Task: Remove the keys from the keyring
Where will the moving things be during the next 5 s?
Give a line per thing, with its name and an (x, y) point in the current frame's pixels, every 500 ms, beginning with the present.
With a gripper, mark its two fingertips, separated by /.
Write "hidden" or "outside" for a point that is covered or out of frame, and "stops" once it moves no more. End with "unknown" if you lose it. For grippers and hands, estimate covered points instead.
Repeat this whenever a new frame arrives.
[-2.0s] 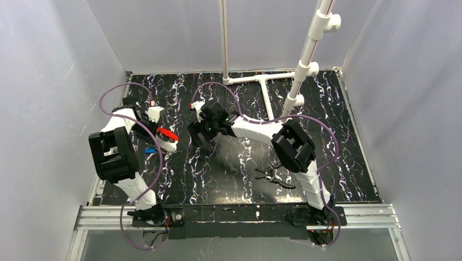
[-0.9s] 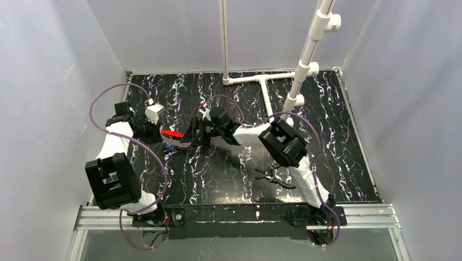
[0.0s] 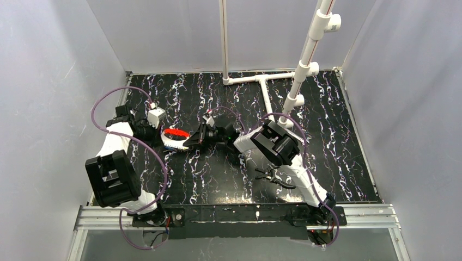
metal keyring plate with red handle: (175, 139) (173, 135) (177, 130) (179, 119) (163, 108) (162, 105) (162, 104) (160, 105) (159, 105) (176, 119) (185, 135)
key with blue tag: (170, 148) hidden hidden (186, 132) hidden hidden hidden hidden hidden (175, 136) (185, 148)
robot's left gripper: (165, 143)/(165, 143) (153, 120)/(164, 127) (147, 118)/(161, 121) (149, 123)/(165, 127) (159, 134)/(173, 140) (164, 126)/(176, 133) (162, 121)/(172, 125) (164, 122)/(170, 125) (166, 124)/(170, 125) (171, 129)/(173, 130) (173, 136)/(176, 140)
robot's right gripper: (184, 144)/(184, 144) (185, 141)/(185, 141) (190, 135)/(190, 135) (189, 120)/(189, 120) (173, 114)/(173, 114) (173, 114)/(173, 114) (173, 115)/(173, 115) (169, 116)/(169, 116) (171, 115)/(171, 115) (190, 128)/(190, 128) (193, 140)/(193, 140)

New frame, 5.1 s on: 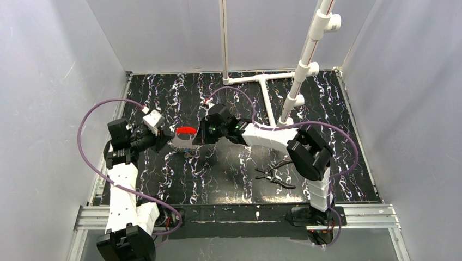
metal keyring plate with red handle: (186, 138) (173, 112) (170, 101) (165, 102) (165, 103) (165, 103) (167, 107) (178, 125) (178, 152) (180, 161) (185, 168)
key with blue tag: (186, 150) hidden (179, 125) (172, 123) hidden hidden hidden hidden hidden hidden hidden
robot's left gripper: (172, 134)/(173, 136) (171, 133)/(181, 140) (165, 119)/(181, 128) (169, 118)/(178, 124) (168, 117)/(176, 122) (169, 117)/(174, 120) (174, 125)/(174, 125) (175, 136)/(175, 136) (175, 152)/(175, 152) (179, 151)/(179, 151) (181, 151)/(181, 151)
robot's right gripper: (194, 142)/(194, 142) (182, 114)/(182, 114) (181, 109)/(181, 109) (176, 109)/(176, 109) (176, 111)/(177, 110) (176, 111)/(176, 111) (182, 113)/(182, 113) (192, 143)/(206, 141) (194, 148)/(205, 139) (200, 149)/(206, 132) (207, 144)/(211, 127)

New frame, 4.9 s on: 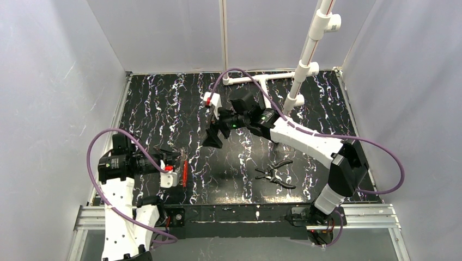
metal keyring plate with red handle: (184, 169) (188, 164) (189, 162) (190, 162) (182, 163) (183, 157) (183, 154) (186, 152) (188, 152) (188, 148) (193, 145)
key with blue tag: hidden (174, 148) (177, 145) (176, 144) (173, 143) (173, 134) (173, 129) (173, 128) (174, 131) (172, 141) (179, 153)
robot's left gripper: (181, 153)/(181, 153) (184, 150)/(184, 150) (186, 147)/(186, 147) (186, 147)/(186, 147) (183, 145)/(183, 145) (182, 134)/(182, 134) (183, 131)/(183, 131) (184, 131)/(184, 131) (184, 135)/(184, 135) (180, 147)/(180, 147) (175, 142)/(177, 150)
robot's right gripper: (203, 144)/(209, 126) (208, 145)/(208, 133) (193, 156)/(191, 143) (191, 164)/(190, 149) (187, 154)/(189, 138) (195, 146)/(198, 137) (187, 150)/(190, 150) (181, 152)/(181, 155) (180, 151)/(181, 153) (183, 133)/(187, 132) (196, 132)/(196, 132)

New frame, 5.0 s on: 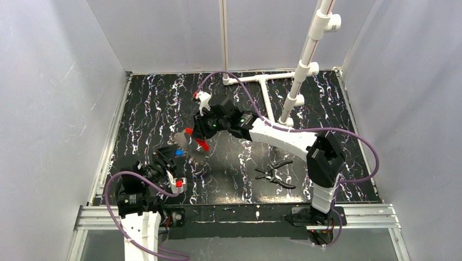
metal keyring plate with red handle: (193, 145) (199, 143) (201, 141) (201, 141) (201, 141) (201, 142) (201, 145) stops
key with blue tag: (179, 153) (185, 149) (188, 148) (188, 148) (188, 148) (188, 148) (186, 151) stops
robot's left gripper: (178, 146)/(178, 149) (168, 133)/(175, 151) (175, 135)/(182, 138) (177, 130)/(185, 138) (187, 130)/(193, 142) (185, 133)/(188, 139) (186, 140)/(186, 140) (186, 133)/(187, 138) (185, 143)/(188, 148) (188, 145)/(190, 148) (188, 148)/(189, 150)
robot's right gripper: (192, 135)/(195, 133) (196, 127)/(199, 125) (208, 148)/(214, 141) (212, 147)/(218, 142) (211, 145)/(216, 140) (211, 144)/(216, 140) (211, 141)/(220, 135) stops

